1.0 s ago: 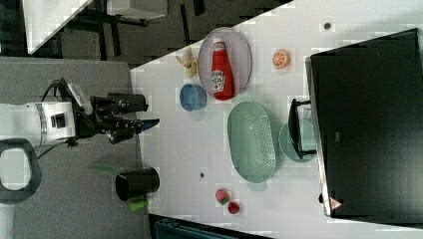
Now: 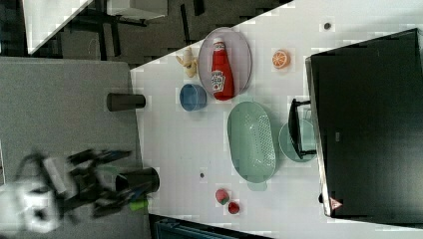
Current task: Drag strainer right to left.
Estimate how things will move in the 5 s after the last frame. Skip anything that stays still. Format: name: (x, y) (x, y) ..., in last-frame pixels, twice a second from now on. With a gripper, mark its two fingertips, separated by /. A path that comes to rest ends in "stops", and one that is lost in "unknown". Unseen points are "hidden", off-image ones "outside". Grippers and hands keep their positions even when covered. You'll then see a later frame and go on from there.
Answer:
green oval strainer: (252, 142) (252, 142) (252, 142) (250, 142) (242, 143) (235, 143) (225, 144) (207, 145) (197, 147) (186, 149) (178, 152)
black robot gripper: (132, 153)/(147, 187) (204, 148)/(211, 177) (242, 134)/(246, 161) (247, 120)/(252, 147) (241, 124)/(244, 151) (235, 129)/(236, 154) (226, 133)/(227, 157) (208, 135)/(210, 157) (198, 136)/(200, 159) (189, 137)/(191, 161) (179, 138)/(182, 163)

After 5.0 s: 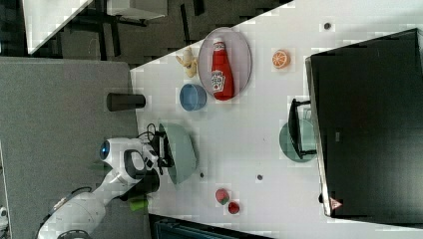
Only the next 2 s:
black robot gripper: (178, 139)/(181, 164) (162, 131)/(169, 157) (143, 118)/(155, 144) (123, 106)/(141, 132) (113, 99)/(133, 125)

